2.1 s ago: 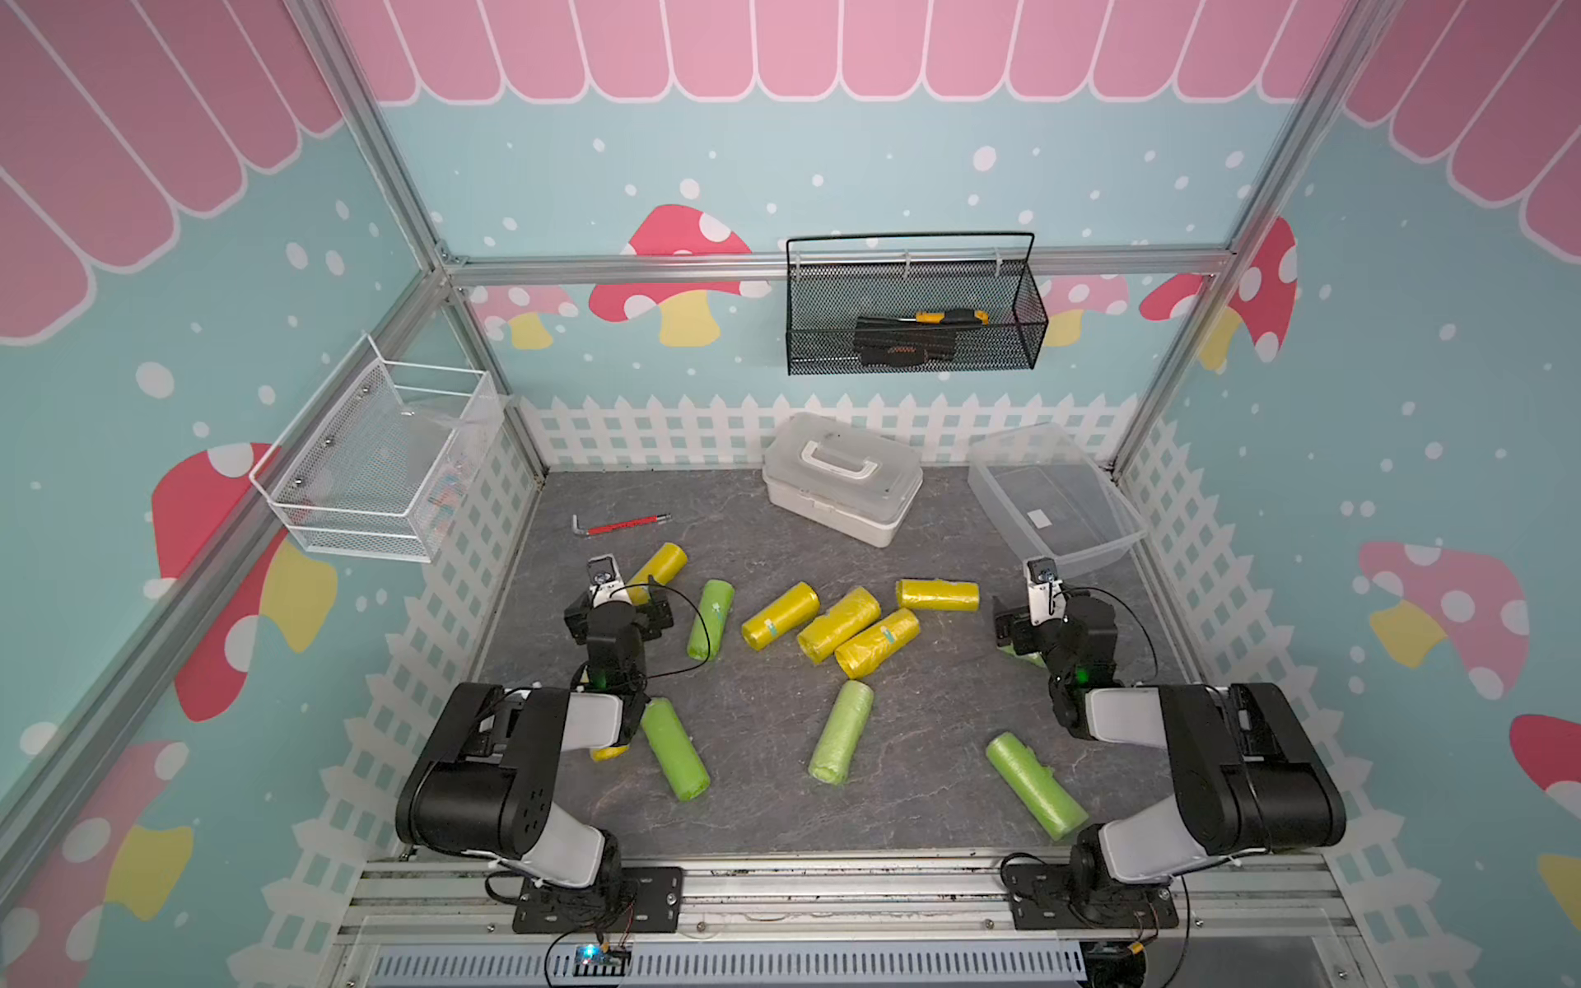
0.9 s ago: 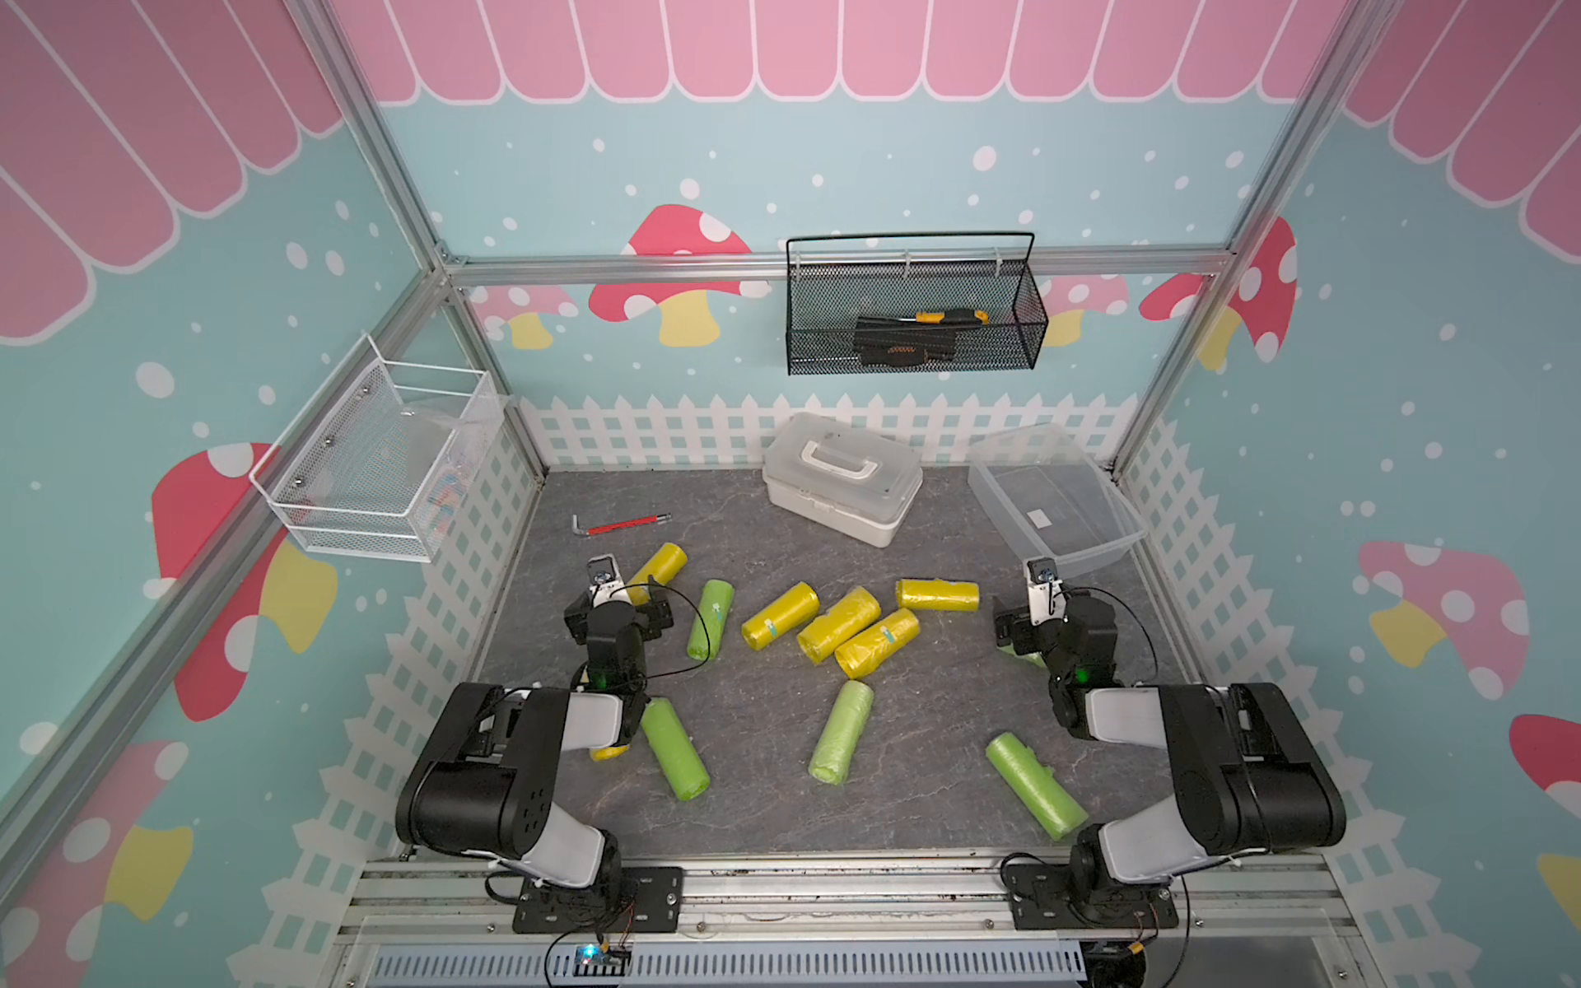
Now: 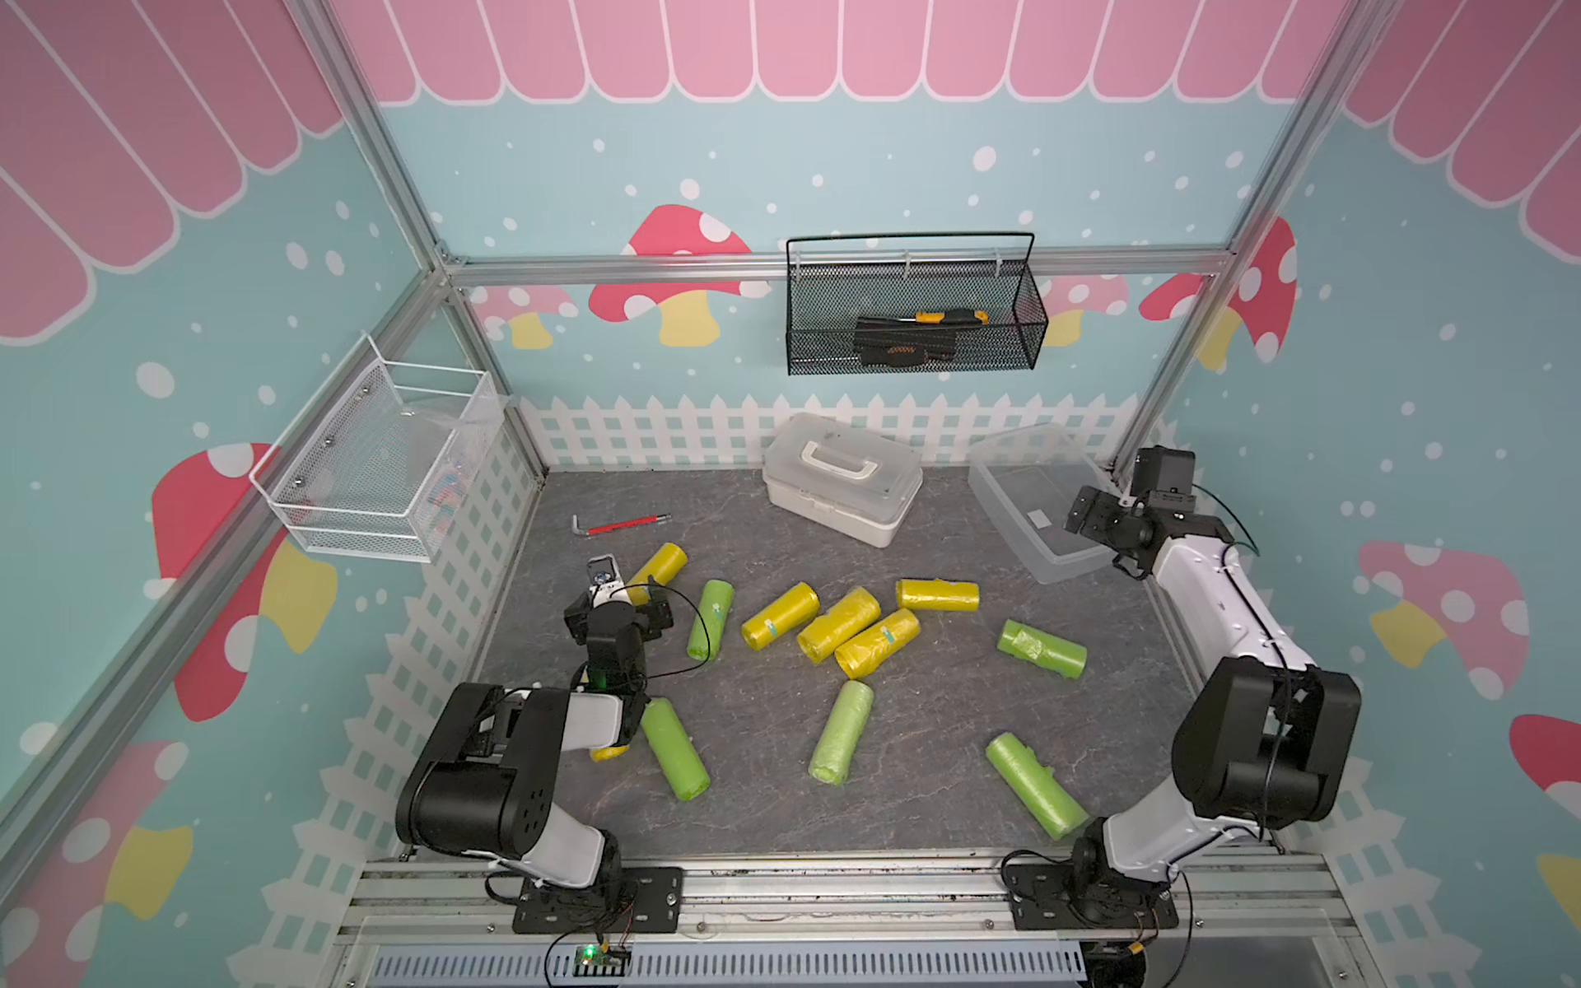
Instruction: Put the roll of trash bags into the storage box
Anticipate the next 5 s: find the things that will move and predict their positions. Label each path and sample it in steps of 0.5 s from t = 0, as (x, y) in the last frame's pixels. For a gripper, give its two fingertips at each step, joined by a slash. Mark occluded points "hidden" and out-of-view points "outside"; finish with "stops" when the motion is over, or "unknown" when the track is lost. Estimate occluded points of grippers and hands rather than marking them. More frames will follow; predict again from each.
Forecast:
clear plastic storage box: (1055, 504) (1055, 504) (1050, 511) (1030, 521) (1009, 530) (994, 538) stops
robot's right gripper: (1077, 511)/(1136, 536) (1074, 542)/(1112, 577) (1070, 558)/(1089, 574) (1081, 564)/(1097, 572) (1079, 576)/(1094, 580) (1064, 585)/(1079, 584) (1049, 574)/(1086, 568) (1016, 549)/(1069, 526) (960, 621)/(998, 586) (923, 635)/(951, 597) (920, 624)/(944, 585)

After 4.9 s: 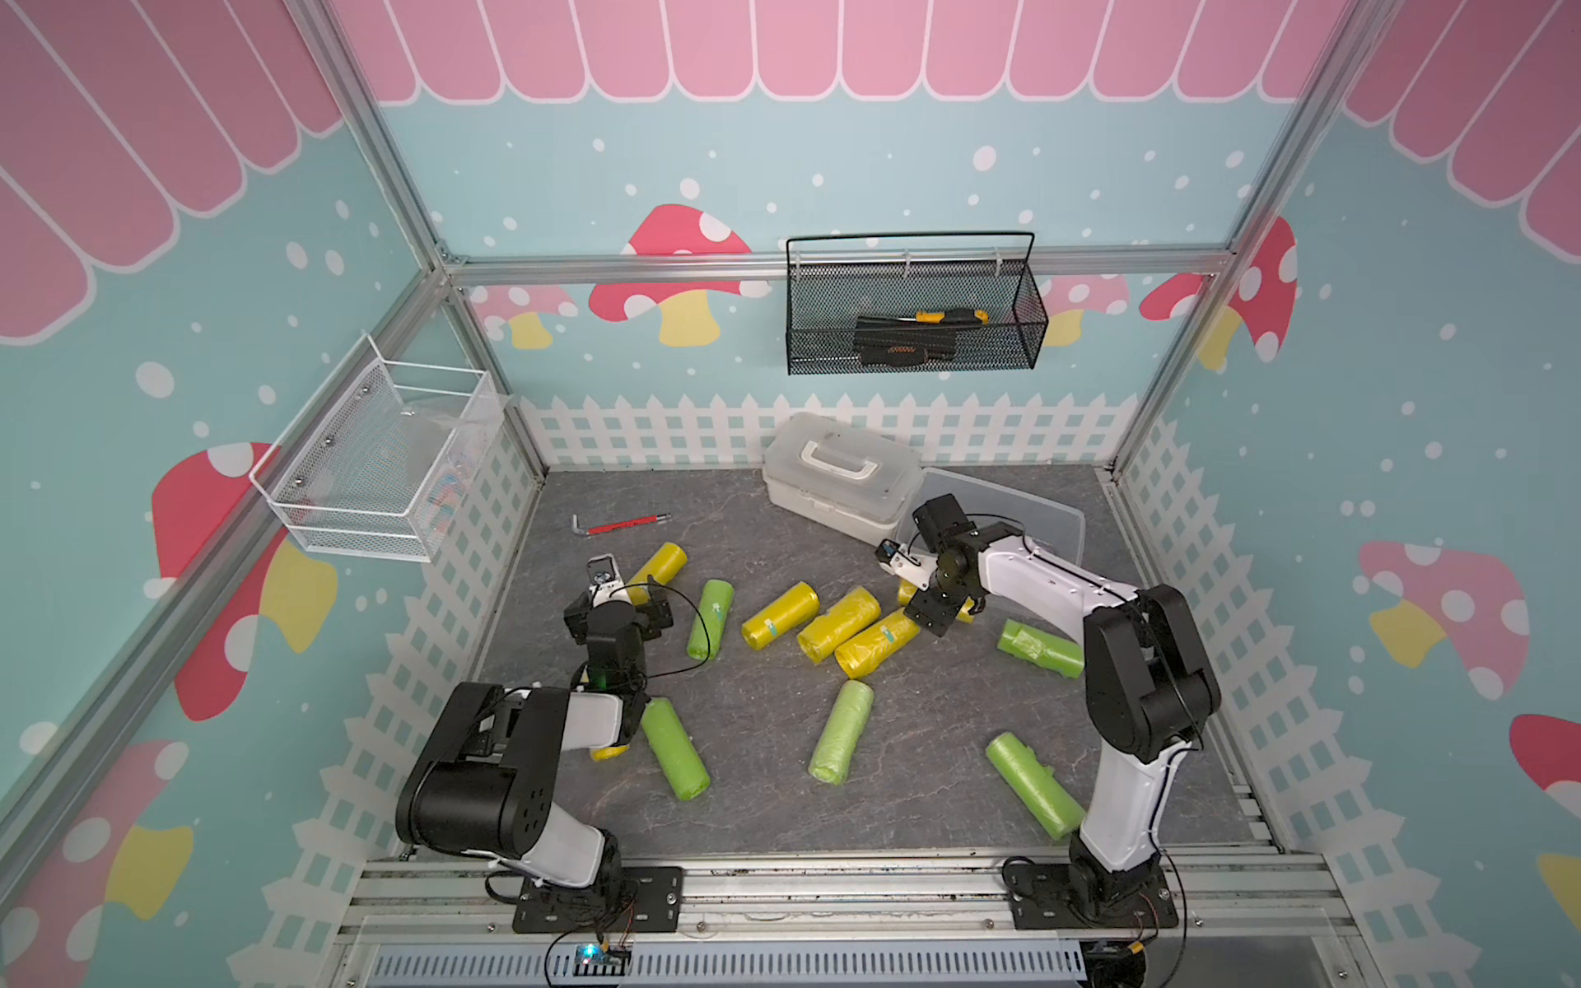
yellow trash bag roll: (936, 600) (931, 609) (929, 615) (927, 617) (934, 616) (938, 589) (965, 499) (956, 529) (944, 553) stops
robot's left gripper: (591, 595)/(651, 580) (591, 595)/(651, 580) (591, 595)/(651, 580) (591, 595)/(651, 580) (591, 595)/(651, 580) (591, 595)/(651, 580) (590, 595)/(651, 580) (590, 595)/(651, 580) (591, 595)/(651, 580) (595, 574)/(656, 562) (716, 537)/(769, 541)
robot's right gripper: (920, 623)/(945, 583) (921, 632)/(942, 594) (924, 645)/(944, 610) (922, 639)/(939, 611) (928, 634)/(941, 615) (931, 604)/(946, 586) (956, 511)/(975, 504) (941, 531)/(958, 534) (930, 562)/(946, 566) (933, 569)/(948, 572) (926, 556)/(941, 562)

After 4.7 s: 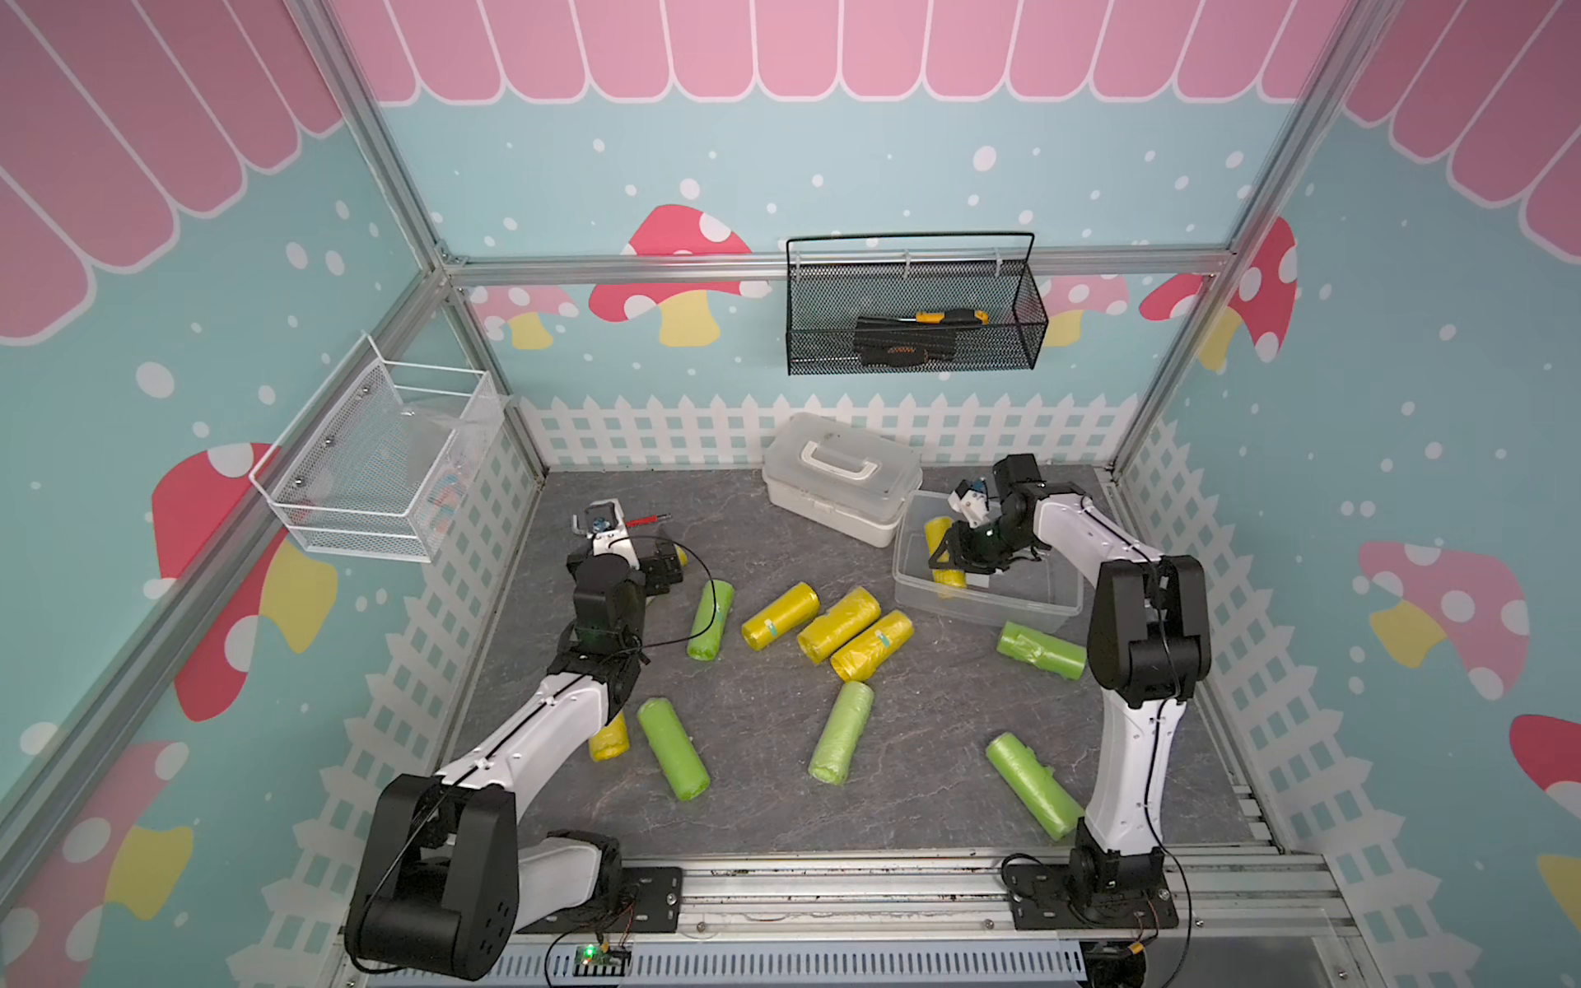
yellow trash bag roll: (946, 553) (933, 560) (921, 567) (915, 573) (916, 578) (915, 576) (922, 576) (928, 578) (919, 576) stops
robot's left gripper: (604, 539)/(665, 529) (755, 544)/(807, 553) (784, 563)/(834, 573) (794, 563)/(844, 572) (797, 568)/(848, 578) (766, 572)/(822, 584) (742, 580)/(795, 593) (745, 581)/(796, 597) (745, 588)/(796, 604) (746, 589)/(796, 605) (761, 595)/(809, 613)
robot's right gripper: (932, 564)/(947, 567) (921, 557)/(936, 564) (905, 564)/(919, 571) (902, 586)/(917, 592) (903, 591)/(919, 598) (898, 578)/(919, 591) (899, 581)/(930, 595) (910, 591)/(942, 600) (914, 588)/(933, 593) (900, 593)/(924, 603) (906, 592)/(938, 602)

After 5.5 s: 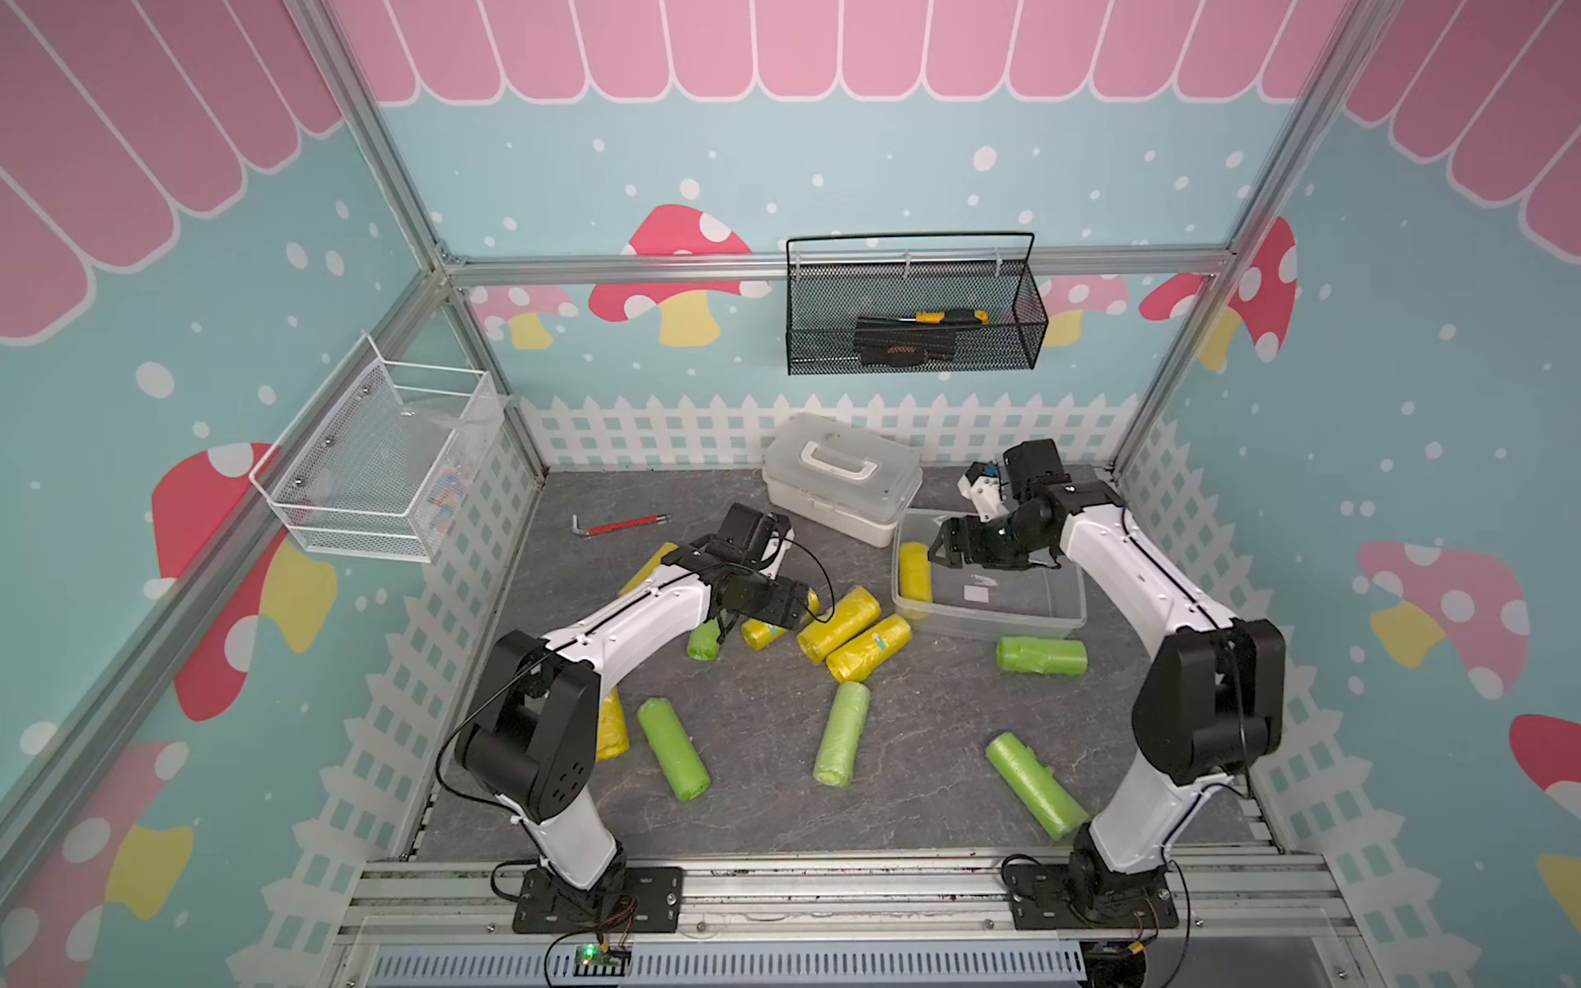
yellow trash bag roll: (870, 650) (870, 650) (870, 650) (870, 650) (871, 651) (872, 654) (873, 657) (876, 659) (875, 647) (874, 598) (905, 546)
robot's left gripper: (754, 593)/(804, 608) (743, 593)/(794, 599) (732, 596)/(782, 594) stops
robot's right gripper: (930, 557)/(971, 559) (909, 642)/(941, 605) (873, 676)/(878, 617) (875, 671)/(870, 621) (868, 668)/(859, 621) (868, 671)/(858, 626) (877, 682)/(866, 638) (871, 673)/(866, 646) (874, 673)/(872, 649) (850, 622)/(853, 597) (904, 526)/(920, 511)

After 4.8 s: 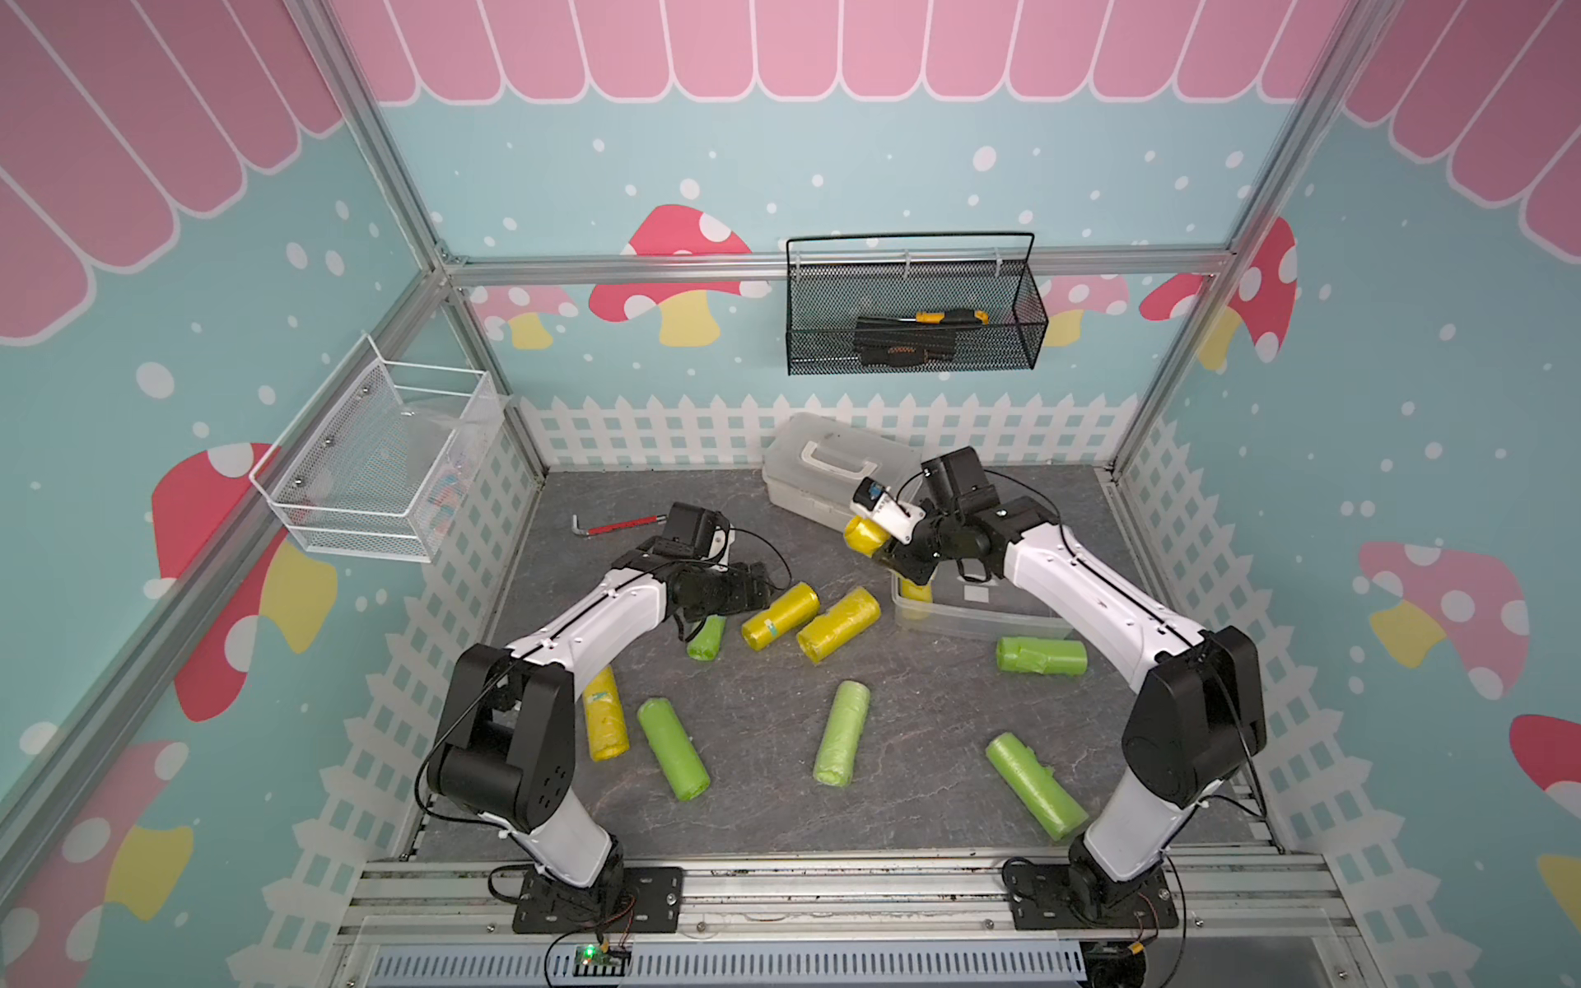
yellow trash bag roll: (887, 548) (941, 543) (957, 559) (953, 575) stops
robot's left gripper: (726, 603)/(774, 594) (733, 605)/(782, 597) (733, 605)/(783, 597) (734, 605)/(784, 597) (734, 606)/(784, 598) (734, 607)/(784, 598) (735, 607)/(784, 598) (739, 608)/(788, 600) (734, 607)/(785, 606) (752, 596)/(795, 608) (761, 609)/(798, 624)
robot's right gripper: (876, 558)/(887, 539) (940, 529)/(958, 523) (945, 560)/(962, 560) (939, 585)/(956, 589) (934, 574)/(952, 582) (932, 571)/(953, 581) (938, 565)/(960, 575) (944, 574)/(959, 580) (948, 571)/(969, 577) (963, 535)/(988, 539) (968, 543)/(992, 546)

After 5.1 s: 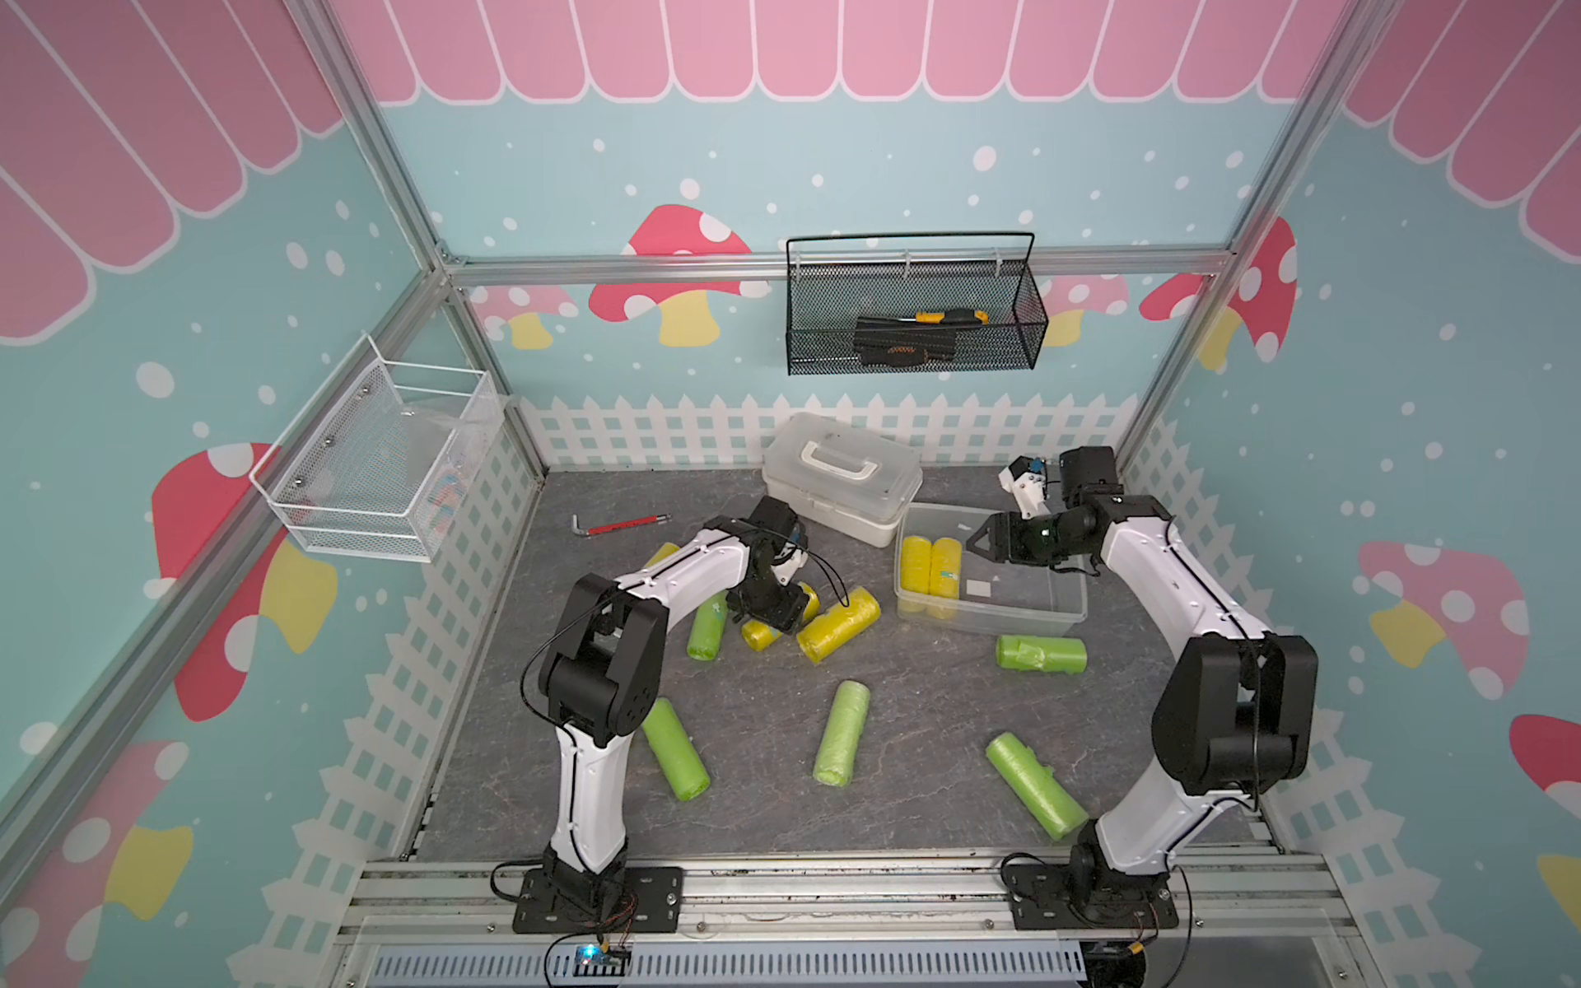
clear plastic storage box: (991, 568) (991, 568) (991, 568) (991, 568) (991, 568) (991, 568) (988, 570) (977, 577) (966, 584) (956, 588) (949, 590)
yellow trash bag roll: (917, 568) (917, 568) (917, 568) (917, 568) (917, 568) (917, 568) (915, 570) (905, 581) (894, 591) (881, 596) (872, 600)
yellow trash bag roll: (946, 571) (946, 571) (946, 571) (946, 571) (946, 571) (946, 571) (944, 573) (936, 582) (926, 591) (912, 596) (902, 600)
yellow trash bag roll: (781, 615) (781, 617) (778, 622) (773, 616) (770, 601) (764, 596) (759, 598) (760, 598) (765, 596) (784, 590) (798, 585)
robot's left gripper: (762, 612)/(797, 627) (769, 617)/(787, 625) (767, 628)/(786, 635) (765, 614)/(785, 619) (760, 604)/(782, 608) (744, 602)/(766, 604) (747, 605)/(768, 607) (748, 605)/(770, 607) (749, 604)/(770, 606) (749, 605)/(770, 606) (810, 583)/(831, 583)
robot's right gripper: (968, 545)/(993, 548) (970, 559)/(996, 560) (911, 567)/(936, 566) (889, 580)/(914, 575) (877, 579)/(903, 572) (869, 580)/(895, 569) (875, 575)/(904, 563) (877, 608)/(899, 597) (862, 631)/(883, 619) (841, 642)/(862, 629) (917, 577)/(942, 569)

